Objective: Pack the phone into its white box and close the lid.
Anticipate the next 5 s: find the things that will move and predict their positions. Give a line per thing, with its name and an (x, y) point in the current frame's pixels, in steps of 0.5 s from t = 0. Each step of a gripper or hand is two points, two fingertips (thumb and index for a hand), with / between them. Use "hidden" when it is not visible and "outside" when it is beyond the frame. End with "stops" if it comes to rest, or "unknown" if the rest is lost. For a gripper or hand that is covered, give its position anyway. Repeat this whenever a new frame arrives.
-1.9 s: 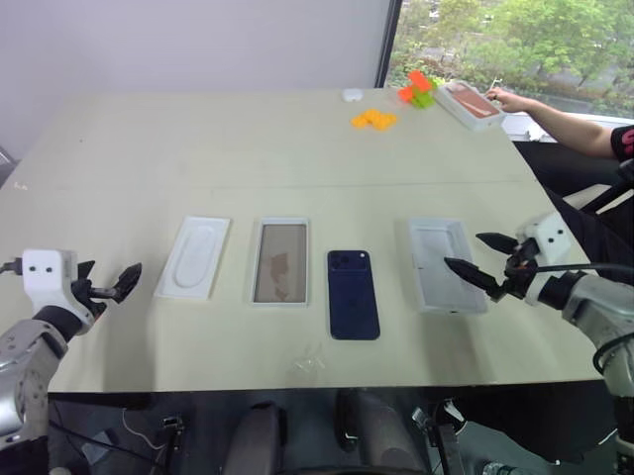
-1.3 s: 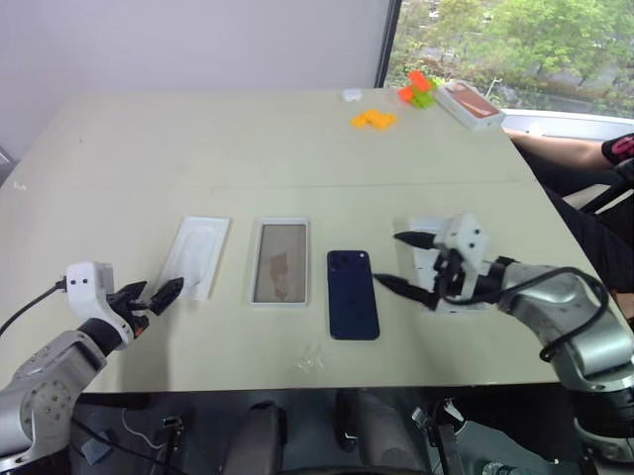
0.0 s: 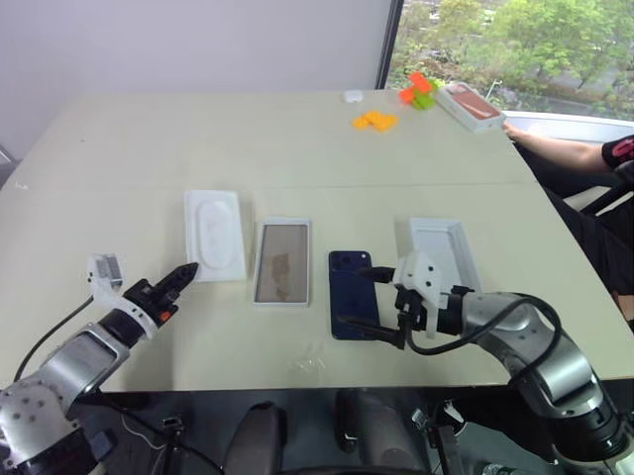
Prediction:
white insert tray: (215, 236) (268, 246) (281, 251) (281, 253) (283, 258) stops
left gripper: (194, 268)/(198, 263) (246, 276)/(250, 272) (259, 278)/(263, 273) (238, 275)/(251, 276) (203, 271)/(232, 284) (181, 272)/(219, 292) (182, 281)/(218, 304) (189, 289)/(223, 314) (203, 293)/(236, 317) (207, 301)/(238, 328) (210, 306)/(239, 336)
right gripper: (353, 271)/(336, 318) (351, 269)/(335, 317) (350, 268)/(334, 316) (336, 262)/(321, 301) (312, 251)/(301, 278) (287, 251)/(283, 260) (282, 262)/(279, 268) (294, 262)/(293, 266) (317, 270)/(315, 281) (302, 287)/(299, 312) (288, 295)/(286, 311)
human hand on the left: (504, 124)/(501, 129) (540, 87)/(555, 69) (590, 111)/(605, 110) (611, 136)/(625, 148) (618, 152)/(628, 154) (621, 162)/(629, 158) (618, 163)/(627, 158) stops
human hand on the right: outside outside (592, 220)/(585, 232) outside outside outside outside (629, 150)/(631, 162) stops

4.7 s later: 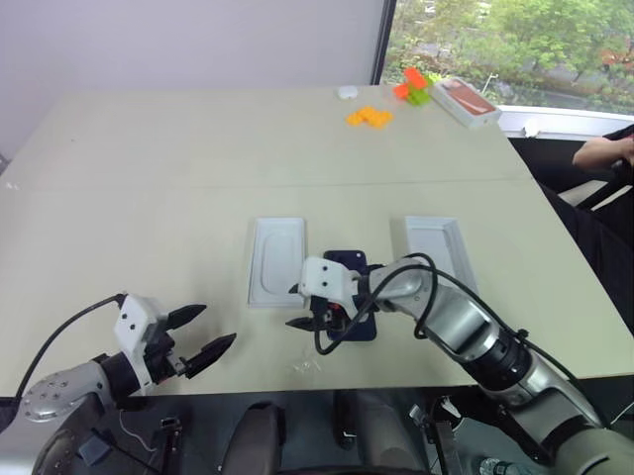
white insert tray: (277, 261) (279, 259) (292, 217) (285, 221) stops
white box base: (277, 262) (279, 260) (292, 219) (285, 223) stops
dark blue phone: (349, 295) (349, 295) (347, 294) (347, 294) (343, 293) (347, 294) (346, 294) (346, 294) (341, 314) (339, 317) (328, 318)
left gripper: (207, 306)/(237, 333) (212, 306)/(241, 338) (227, 294)/(254, 330) (233, 298)/(261, 332) (236, 298)/(265, 326) (260, 290)/(288, 311) (262, 296)/(291, 317) (262, 295)/(291, 316) (260, 297)/(291, 317) (267, 307)/(293, 318) (296, 325)/(307, 325)
right gripper: (288, 291)/(285, 323) (287, 298)/(286, 303) (294, 252)/(292, 256) (293, 239)/(290, 267) (354, 266)/(352, 274) (376, 274)/(375, 277) (369, 255)/(369, 258) (355, 246)/(354, 249) (357, 265)/(356, 268) (374, 289)/(373, 292) (351, 310)/(350, 313)

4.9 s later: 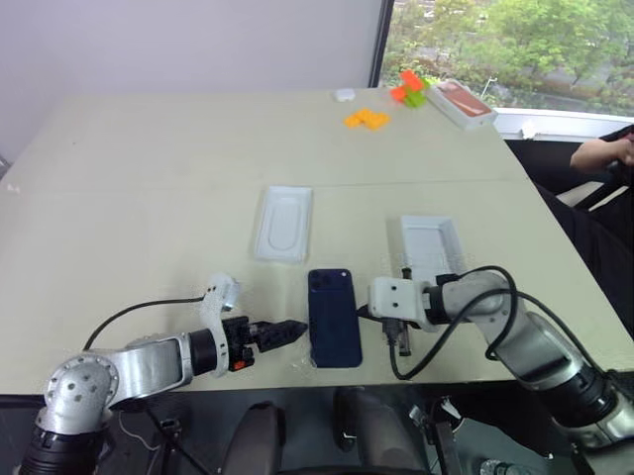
dark blue phone: (334, 318) (312, 321) (312, 321) (312, 321) (311, 321) (310, 320) (308, 318) (294, 303) (290, 300) (288, 300) (278, 303)
left gripper: (297, 324)/(307, 326) (294, 329)/(308, 323) (293, 325)/(308, 316) (288, 320)/(299, 312) (282, 316)/(290, 308) (280, 316)/(287, 309) (279, 316)/(286, 309) (280, 316)/(289, 308) (280, 315)/(291, 306) (276, 314)/(286, 305) (258, 313)/(268, 304)
right gripper: (357, 310)/(356, 313) (332, 312)/(331, 315) (321, 315)/(320, 318) (333, 333)/(332, 336) (345, 351)/(344, 355) (344, 356)/(343, 360) (331, 362)/(330, 366) (324, 339)/(323, 343) (339, 313)/(338, 317) (328, 291)/(327, 294) (306, 304)/(305, 308)

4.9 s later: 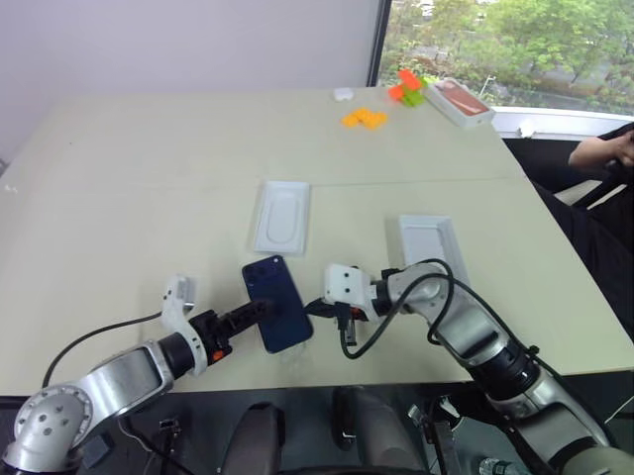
dark blue phone: (277, 303) (278, 303) (277, 305) (278, 304) (280, 303) (281, 305) (281, 298) (282, 291) (282, 286) (273, 291) (271, 293)
left gripper: (261, 314)/(272, 304) (250, 309)/(259, 301) (253, 308)/(271, 295) (254, 309)/(275, 294) (259, 309)/(278, 294) (262, 311)/(280, 298) (258, 303)/(278, 285) (260, 293)/(272, 274) (278, 300)/(291, 281) (272, 307)/(288, 288) (265, 310)/(279, 298)
right gripper: (305, 307)/(304, 311) (306, 295)/(305, 298) (300, 296)/(299, 299) (301, 295)/(300, 298) (304, 292)/(303, 295) (304, 291)/(303, 294) (303, 288)/(302, 291) (303, 289)/(302, 292) (297, 294)/(296, 297) stops
human hand on the left: (609, 160)/(620, 154) (591, 154)/(600, 152) (505, 126)/(509, 139) (518, 137)/(519, 146) (569, 146)/(564, 163) outside outside outside outside outside outside
human hand on the right: (617, 148)/(621, 161) (620, 148)/(625, 161) outside (617, 174)/(610, 184) (562, 151)/(552, 164) (584, 190)/(579, 204) (589, 192)/(584, 205) (583, 192)/(578, 204) (588, 192)/(584, 204) (591, 195)/(586, 207) (578, 201)/(572, 212)

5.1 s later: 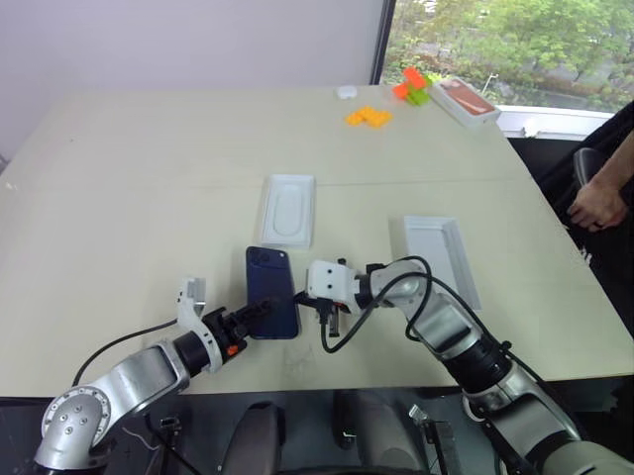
white insert tray: (289, 211) (289, 211) (289, 211) (297, 225) (309, 249) (321, 272) stops
white box base: (289, 213) (289, 213) (289, 213) (297, 227) (309, 251) (321, 274) stops
dark blue phone: (271, 293) (274, 290) (231, 269) (221, 258) (225, 247) (229, 237) (289, 255) (310, 274) (315, 271) stops
left gripper: (263, 311)/(277, 301) (266, 313)/(272, 307) (227, 292)/(233, 286) (219, 281)/(225, 275) (224, 271)/(230, 265) (229, 260)/(235, 254) (285, 278)/(290, 272) (305, 294)/(311, 288) (306, 291)/(313, 285) (306, 293)/(317, 284) (305, 291)/(331, 272)
right gripper: (294, 297)/(293, 300) (299, 295)/(298, 298) (306, 242)/(301, 271) (309, 250)/(304, 275) (320, 282)/(318, 297) (332, 315)/(332, 320) (333, 299)/(334, 327) (350, 287)/(351, 315) stops
human hand on the right: (575, 202)/(569, 213) (614, 234)/(607, 240) outside outside outside outside outside outside outside outside outside

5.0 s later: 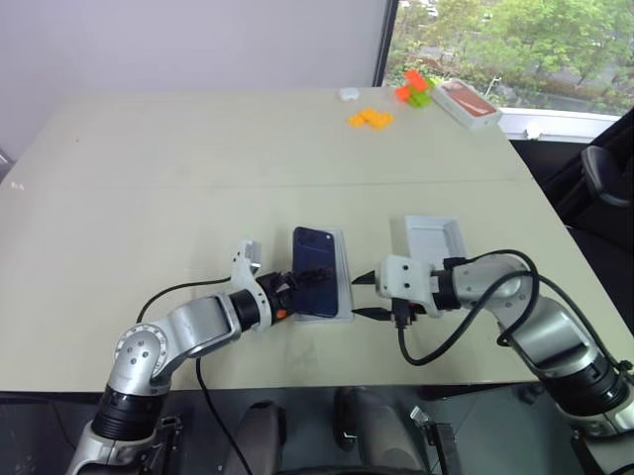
white insert tray: (322, 274) (322, 274) (322, 274) (322, 274) (322, 275) (322, 275) (324, 275) (335, 276) (346, 277) stops
white box base: (322, 275) (322, 275) (322, 275) (322, 275) (322, 276) (322, 276) (324, 276) (335, 277) (346, 278) stops
dark blue phone: (315, 272) (315, 274) (316, 271) (317, 273) (319, 274) (320, 275) (322, 275) (333, 276) (345, 277) stops
left gripper: (305, 291)/(331, 272) (296, 294)/(323, 282) (293, 291)/(321, 279) (263, 279)/(293, 275) (232, 268)/(266, 271) (217, 260)/(250, 270) (270, 275)/(274, 278) (301, 280)/(305, 284) (309, 276)/(313, 279) (293, 258)/(297, 261) (288, 251)/(292, 254)
right gripper: (351, 283)/(352, 311) (351, 281)/(351, 309) (349, 281)/(349, 309) (352, 274)/(350, 301) (355, 266)/(351, 293) (360, 266)/(356, 285) (361, 277)/(360, 280) (362, 279)/(361, 283) (376, 280)/(375, 283) (389, 269)/(388, 272) (394, 265)/(393, 268)

